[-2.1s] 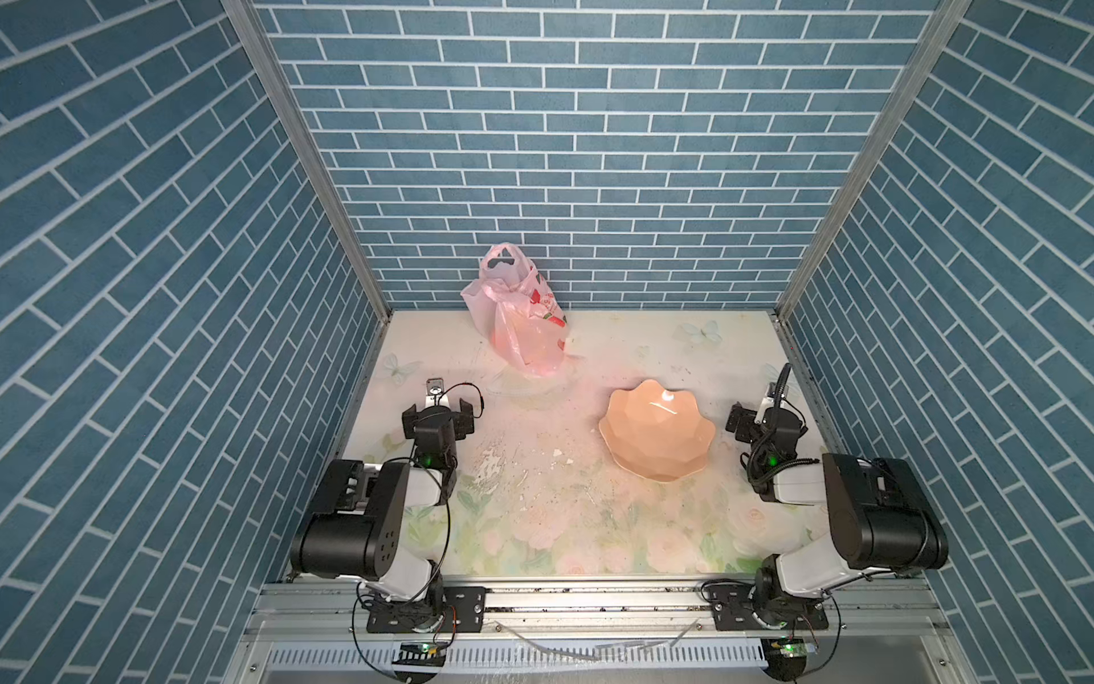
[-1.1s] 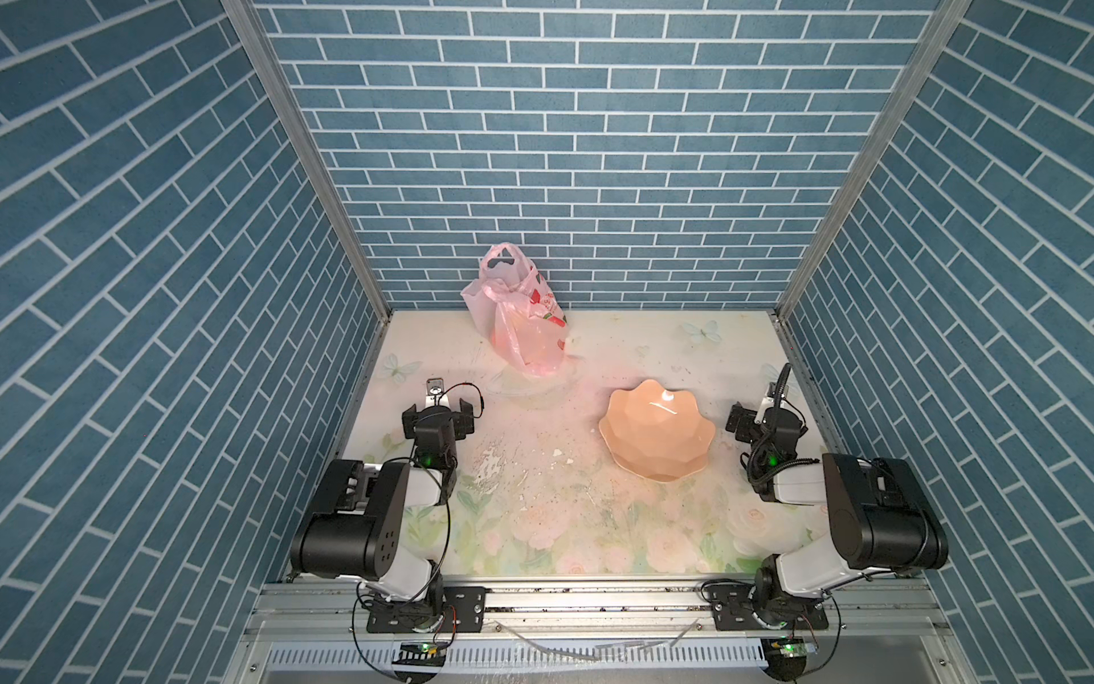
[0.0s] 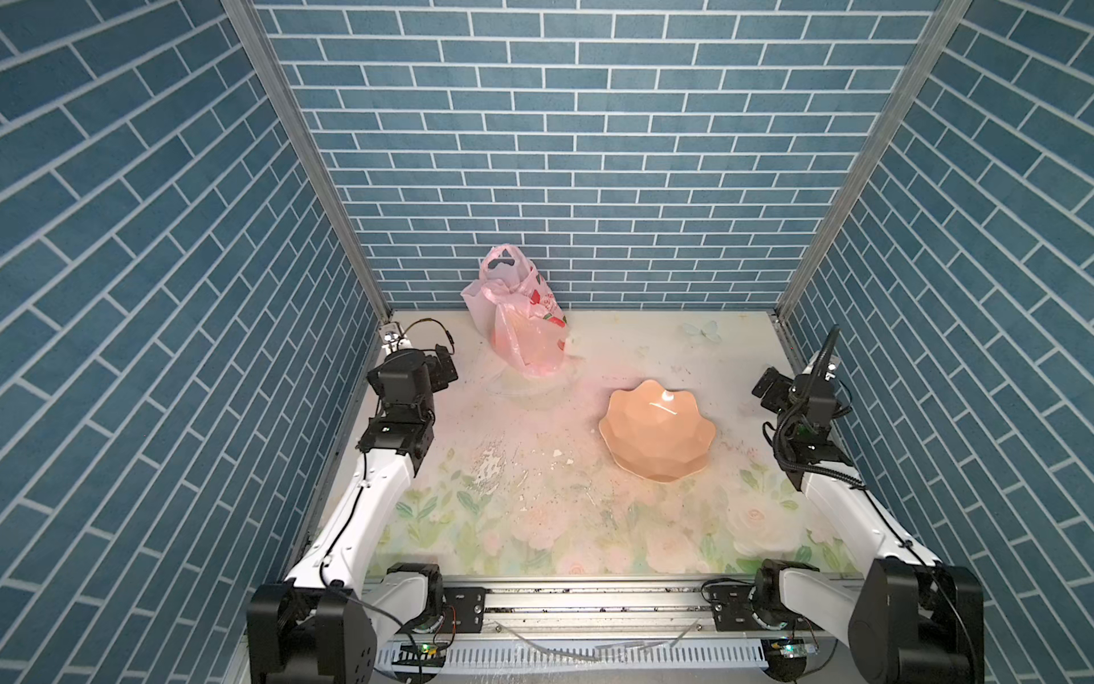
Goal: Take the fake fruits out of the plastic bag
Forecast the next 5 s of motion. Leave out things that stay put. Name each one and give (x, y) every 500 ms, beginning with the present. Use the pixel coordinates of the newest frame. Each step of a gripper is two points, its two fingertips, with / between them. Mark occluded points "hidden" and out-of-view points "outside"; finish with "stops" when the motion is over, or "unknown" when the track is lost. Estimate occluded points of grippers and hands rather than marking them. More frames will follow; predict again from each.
peach scalloped bowl: (656, 431) (656, 431) (645, 431) (634, 431) (635, 441) (645, 457) (654, 474) stops
left gripper: (378, 366)/(446, 347) (446, 339)/(468, 335) (462, 348)/(481, 345) (477, 357)/(494, 355) (483, 361)/(499, 359) (483, 362)/(498, 360) (482, 362)/(498, 361) (492, 324)/(507, 324) (502, 294)/(518, 293) (507, 279)/(521, 278) (502, 278)/(511, 278)
right gripper: (764, 373)/(846, 407) (721, 412)/(735, 393) (701, 426)/(714, 408) (681, 439)/(692, 422) (679, 455)/(689, 438) (688, 472)/(698, 456) (697, 489)/(708, 474) (713, 465)/(722, 443) (720, 451)/(730, 427) (715, 444)/(723, 420) (713, 441)/(721, 417)

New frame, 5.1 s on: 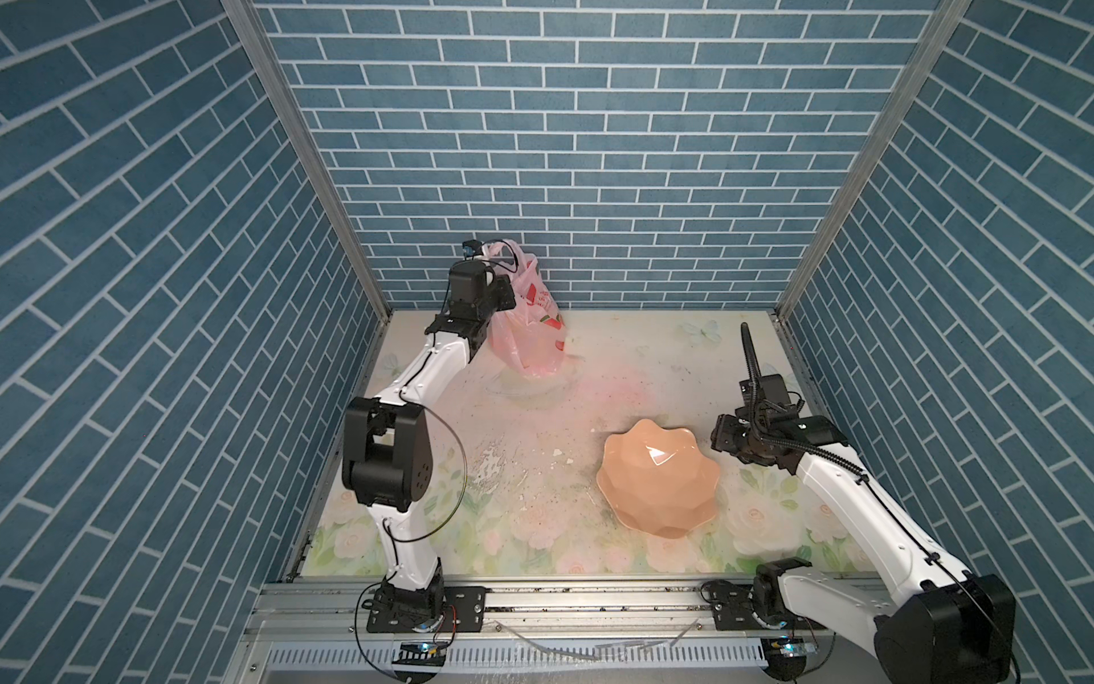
pink plastic bag: (520, 313) (489, 339) (489, 402) (515, 397) (529, 390) (527, 402) (523, 422) (518, 438) stops
left gripper: (501, 279)/(509, 279) (480, 339)/(489, 342) (497, 386)/(506, 392) (560, 369)/(568, 375) (560, 341)/(567, 348) (540, 354)/(549, 359) (527, 388)/(538, 390) (520, 412)/(532, 417) (536, 414)/(552, 424) (545, 394)/(564, 402) (546, 372)/(567, 377)
right gripper: (713, 441)/(721, 417) (692, 427)/(704, 407) (662, 412)/(675, 393) (651, 412)/(665, 396) (635, 418)/(649, 404) (612, 421)/(625, 408) (597, 420)/(609, 407) (595, 418)/(608, 407) (598, 416)/(614, 407) (580, 439)/(598, 431) (557, 461)/(576, 455)

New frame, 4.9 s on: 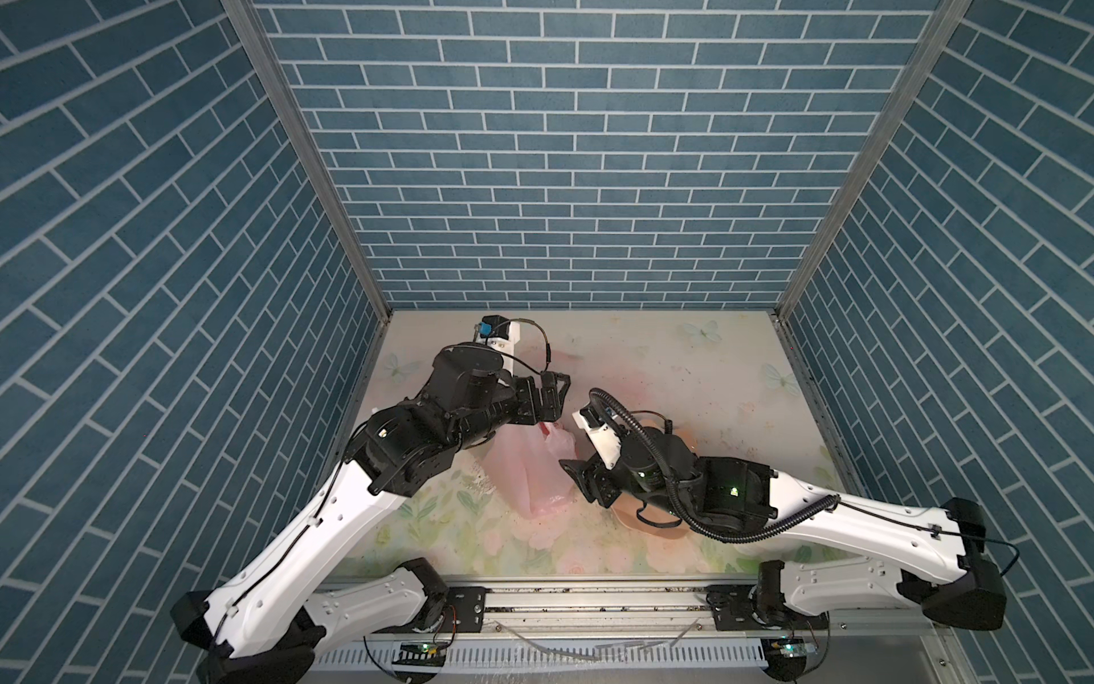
pink plastic bag: (518, 443) (516, 442) (516, 434) (518, 434) (518, 434) (518, 434) (516, 431) (518, 409) (510, 415) stops
red fake fruit: hidden (490, 419) (485, 421) hidden (487, 421) (487, 421) (487, 417) (472, 427) (469, 445) (472, 446) hidden
green fake fruit: hidden hidden hidden hidden (479, 431) (479, 431) (477, 431) (475, 443) stops
left gripper: (549, 374)/(569, 380) (527, 358)/(551, 361) (482, 342)/(506, 347) (485, 384)/(502, 391) (497, 371)/(515, 376) (499, 364)/(513, 368) (470, 373)/(477, 378) (451, 381)/(458, 388) (453, 381)/(459, 387) (462, 373)/(469, 380) (464, 373)/(471, 380)
right gripper: (561, 463)/(579, 457) (540, 446)/(558, 441) (562, 410)/(569, 420) (562, 407)/(569, 416) (561, 407)/(568, 416) (561, 407)/(568, 414) (557, 395)/(566, 400) (533, 364)/(542, 359) (558, 368)/(573, 360) (573, 376)/(592, 369) (534, 391)/(550, 386)

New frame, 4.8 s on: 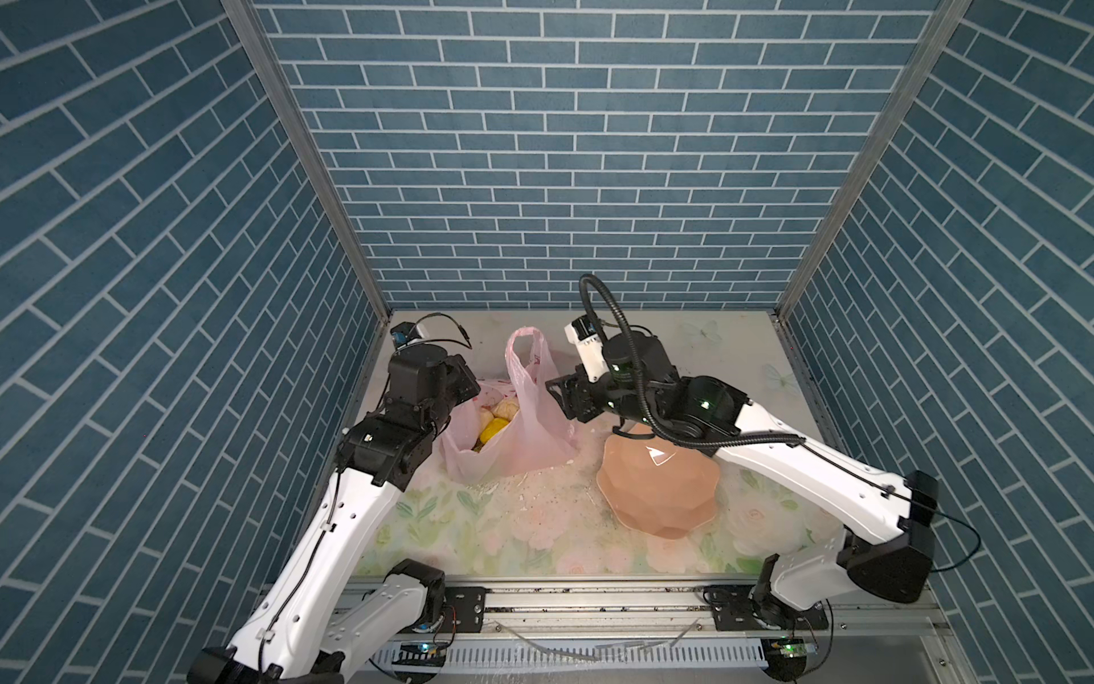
pink plastic bag: (509, 414) (508, 425) (508, 424) (508, 425) (508, 432) (511, 439) (511, 442) stops
left gripper: (465, 371)/(472, 378) (463, 376)/(469, 383) (461, 378)/(467, 385) (456, 380)/(463, 387) (456, 395)/(463, 402) (455, 428)/(461, 435) (460, 431)/(467, 438) (480, 399)/(489, 408) (494, 399)/(501, 409) (484, 411)/(488, 421) (473, 417)/(477, 426)
right gripper: (545, 385)/(562, 380) (517, 401)/(532, 395) (522, 396)/(536, 391) (505, 408)/(520, 404) (521, 417)/(532, 410) (551, 448)/(560, 442) (565, 461)/(572, 456) (558, 450)/(565, 445) (556, 448)/(564, 443) (559, 457)/(567, 451) (563, 471)/(570, 464)

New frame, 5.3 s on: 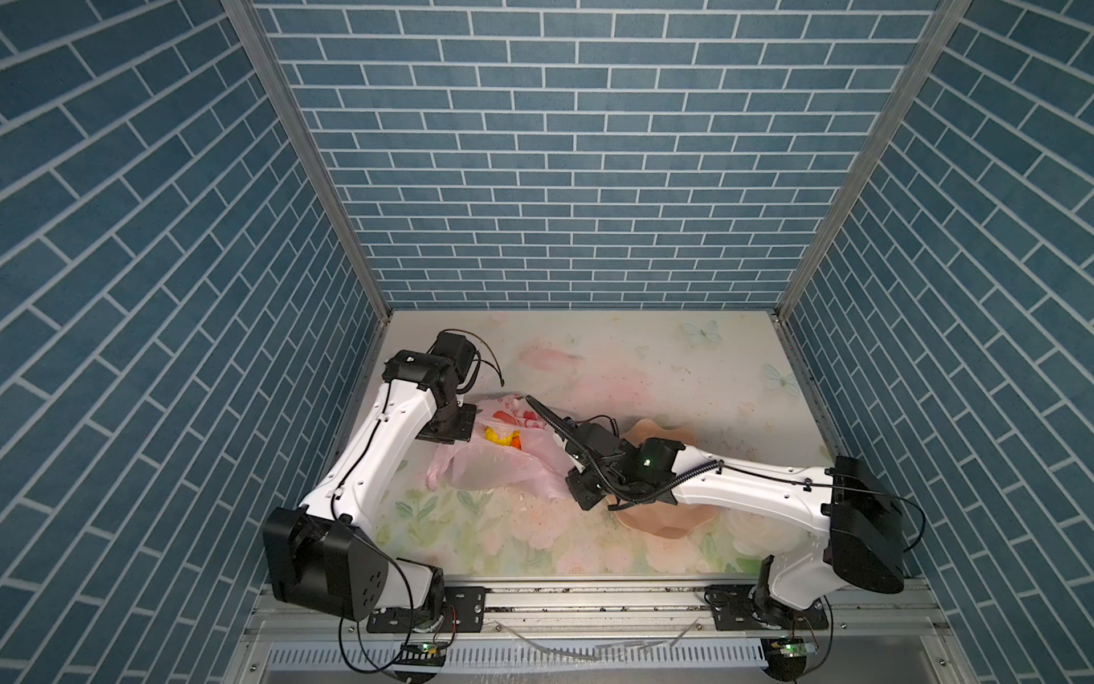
pink plastic bag: (503, 446) (513, 443) (523, 441) (524, 440) (522, 448) (516, 461) (516, 458) (508, 458) (504, 446) (507, 441) (509, 438)
left gripper: (467, 421)/(470, 429) (475, 416)/(478, 425) (476, 417)/(479, 425) (470, 417)/(473, 425) (467, 422)/(470, 431) (458, 431)/(463, 440) (462, 438)/(467, 446) (463, 446)/(468, 455) (463, 446)/(468, 455) (466, 429)/(471, 438) (463, 429)/(468, 437)
right gripper: (566, 479)/(573, 472) (564, 438)/(574, 431) (564, 404)/(575, 398) (509, 420)/(523, 419) (509, 456)/(522, 455) (512, 498)/(526, 502) (506, 457)/(520, 460) (492, 433)/(508, 443) (496, 405)/(509, 417) (496, 405)/(511, 419) (486, 431)/(501, 444)

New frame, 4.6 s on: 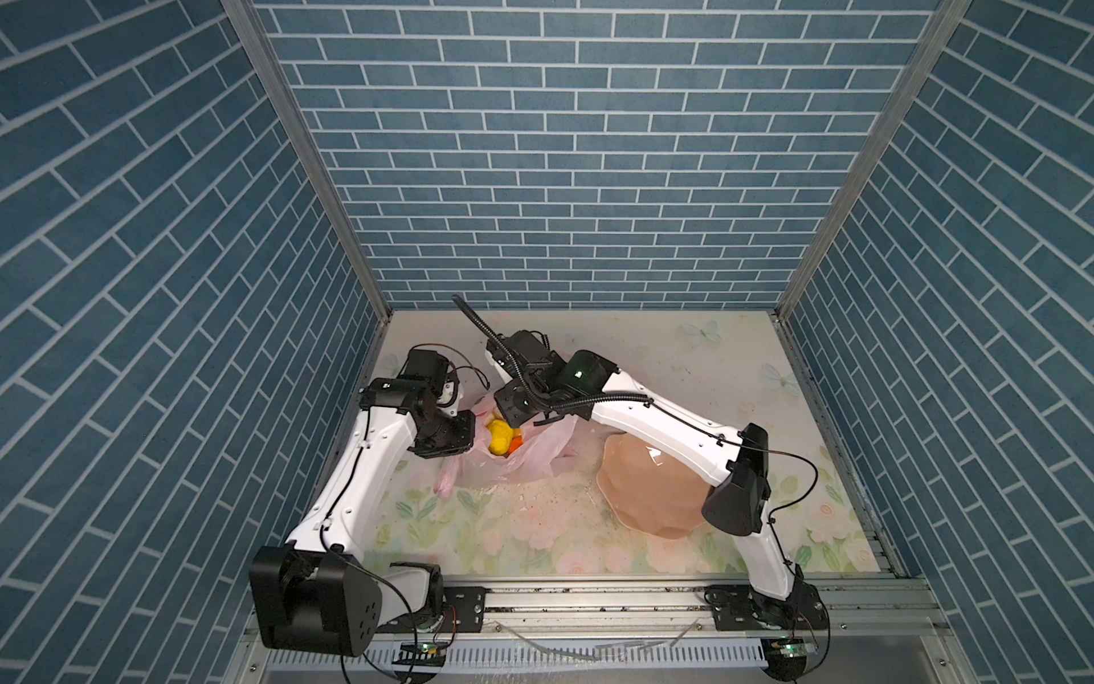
left gripper: (467, 426)/(472, 434) (462, 429)/(467, 438) (458, 431)/(463, 439) (459, 432)/(464, 440) (460, 432)/(466, 440) (463, 427)/(468, 436) (463, 440)/(468, 449) (465, 448)/(470, 457) (468, 448)/(473, 456) (471, 440)/(476, 449) (473, 433)/(479, 441)
right gripper: (496, 405)/(511, 419) (484, 438)/(499, 450) (485, 431)/(506, 441) (484, 431)/(506, 439) (485, 429)/(507, 437) (489, 420)/(509, 430) (485, 437)/(506, 446) (485, 456)/(505, 460) (488, 453)/(509, 456) (494, 438)/(511, 446) (497, 424)/(511, 439)

